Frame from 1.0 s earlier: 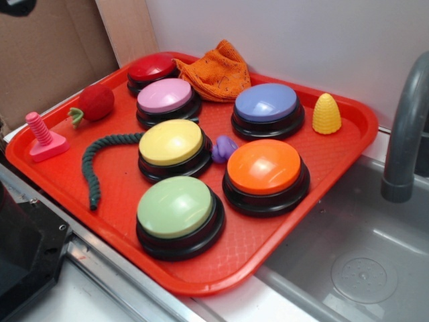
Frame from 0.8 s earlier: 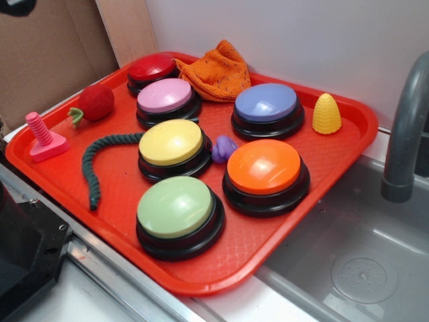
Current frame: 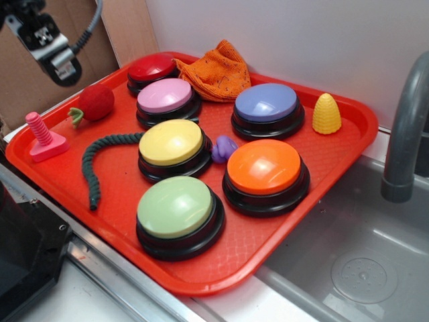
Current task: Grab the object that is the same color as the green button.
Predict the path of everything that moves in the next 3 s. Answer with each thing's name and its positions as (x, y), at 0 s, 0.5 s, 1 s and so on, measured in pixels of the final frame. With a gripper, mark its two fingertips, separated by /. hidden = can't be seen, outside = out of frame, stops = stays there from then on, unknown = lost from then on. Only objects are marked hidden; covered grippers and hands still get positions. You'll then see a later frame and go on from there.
dark green rope: (111, 140) (111, 140) (111, 140) (111, 141) (112, 141) (109, 129) (104, 107)
robot's right gripper: (54, 58)/(76, 77) (98, 110)/(106, 128) (114, 127)/(122, 152) (116, 136)/(124, 161) (115, 141)/(120, 153) (109, 138)/(113, 146) (90, 76)/(99, 82)

